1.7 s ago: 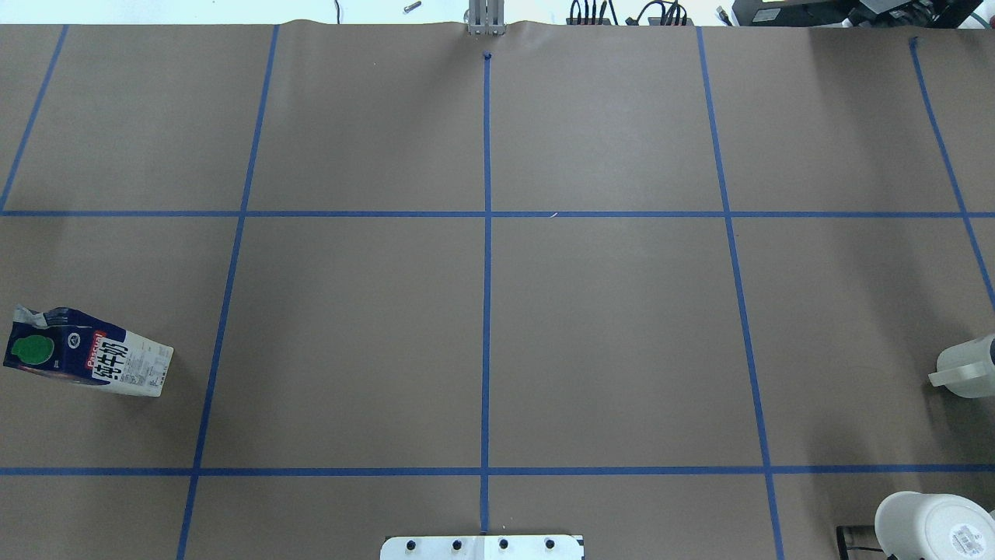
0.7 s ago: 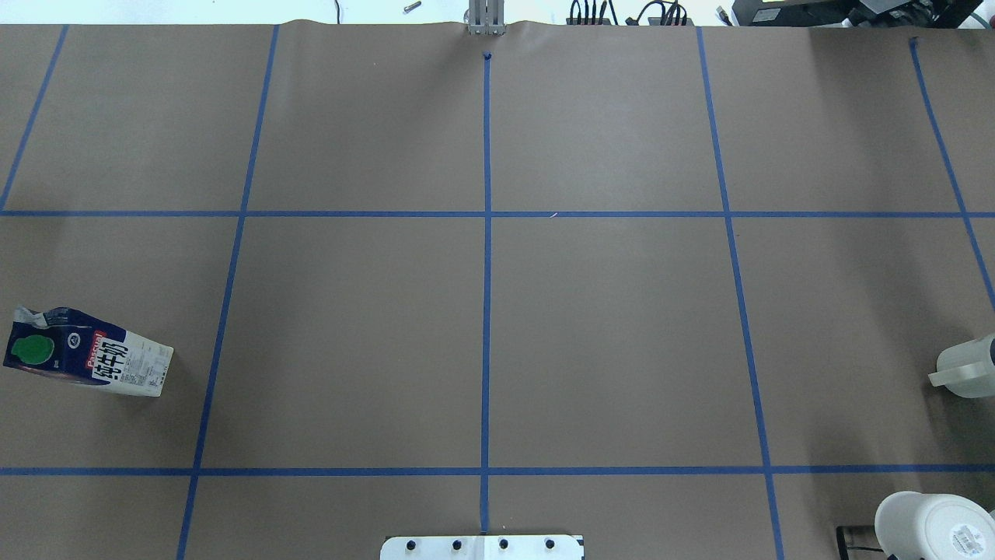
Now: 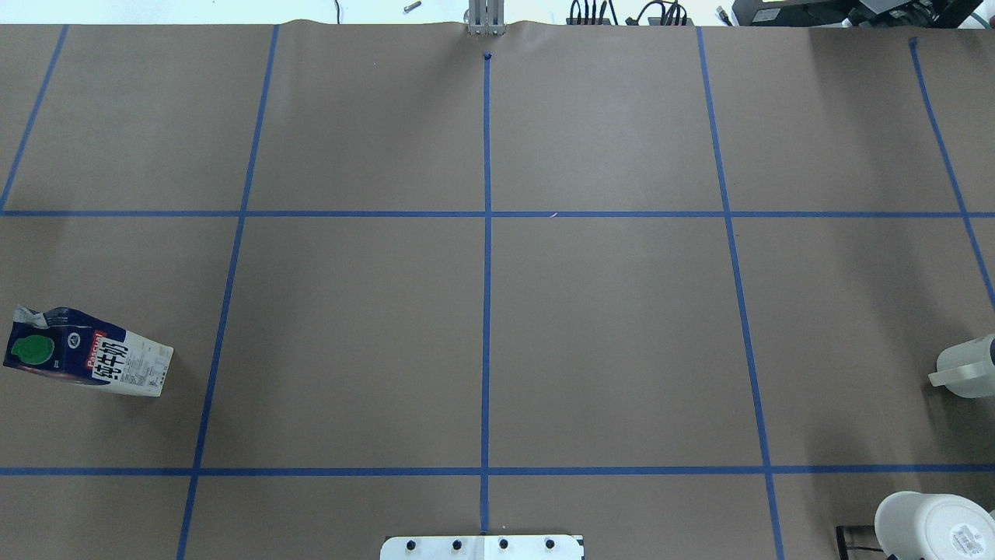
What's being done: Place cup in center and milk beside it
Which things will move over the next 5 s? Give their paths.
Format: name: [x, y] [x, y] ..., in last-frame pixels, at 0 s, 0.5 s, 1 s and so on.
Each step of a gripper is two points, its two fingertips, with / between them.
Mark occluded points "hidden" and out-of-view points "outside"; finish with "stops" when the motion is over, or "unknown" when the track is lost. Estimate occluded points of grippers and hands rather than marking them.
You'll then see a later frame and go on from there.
white mug with handle: [970, 367] [970, 367] [970, 367] [970, 367] [970, 367] [964, 354] [889, 308] [734, 239] [564, 259] [488, 245] [484, 240]
robot's right gripper: outside outside outside outside [991, 349]/outside outside [957, 288]/[960, 287] [761, 224]/[763, 223] [594, 247]/[597, 247] [518, 233]/[521, 233] [512, 229]/[515, 229]

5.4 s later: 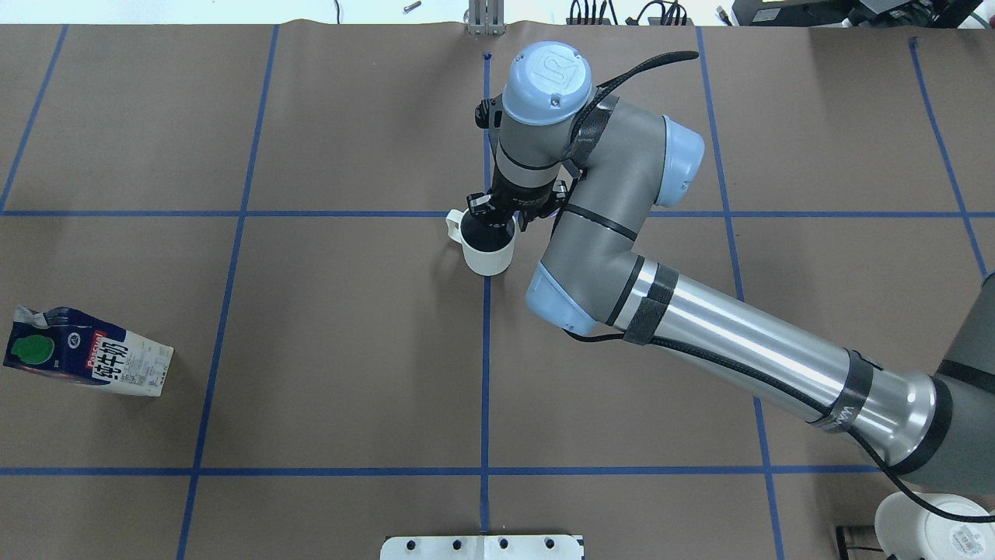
robot's left gripper: outside outside outside/[14, 219] outside/[63, 268] outside/[49, 296] [6, 306]/[75, 310] [9, 307]/[79, 313] [14, 314]/[84, 318] [24, 321]/[95, 323] [29, 323]/[99, 324] [34, 326]/[102, 329]
robot's right gripper: [504, 227]/[519, 224] [497, 189]/[555, 183] [665, 167]/[723, 162] [874, 184]/[931, 170] [913, 192]/[970, 175] [915, 195]/[972, 179] stops

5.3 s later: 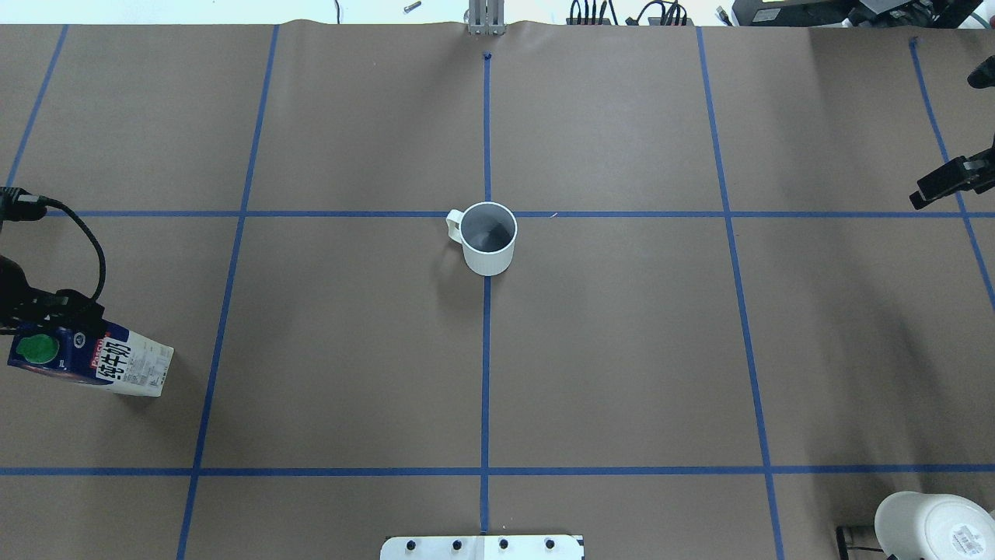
blue and white milk carton: [92, 353] [106, 334] [150, 289] [254, 202] [355, 154] [417, 134] [432, 150] [438, 165] stops
robot's left gripper: [41, 326]/[105, 329] [52, 324]/[99, 326] [98, 269]/[143, 270] [226, 162]/[273, 161] [334, 106]/[377, 102] [388, 107]/[429, 102] [405, 124]/[445, 120] [414, 140]/[455, 136] [402, 135]/[464, 129] [316, 123]/[382, 115] [133, 154]/[202, 159]
robot's right gripper: [916, 201]/[972, 187] [916, 201]/[972, 186] [962, 195]/outside outside outside outside outside outside stops

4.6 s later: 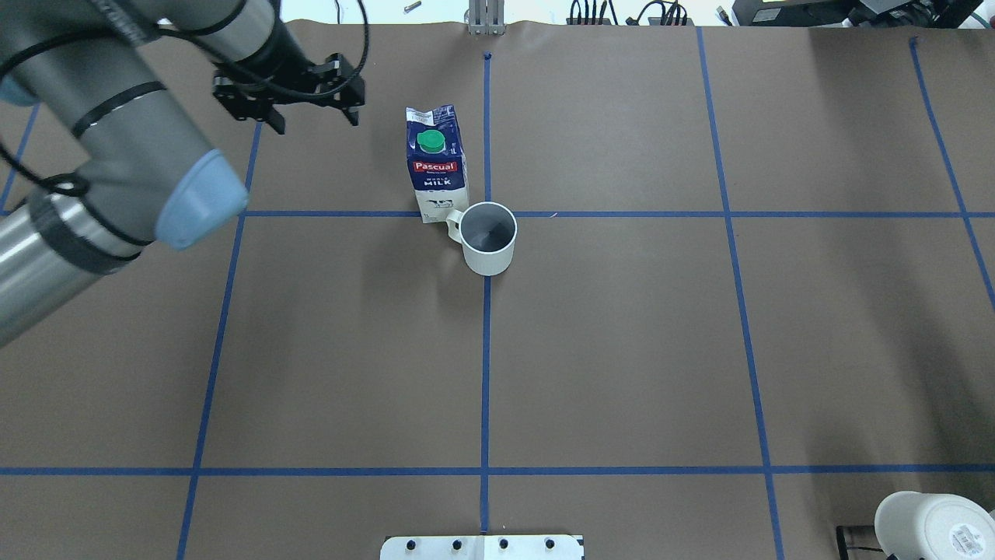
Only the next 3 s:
robot's left gripper: [289, 126]/[356, 119] [95, 159]/[164, 168] outside outside outside outside outside

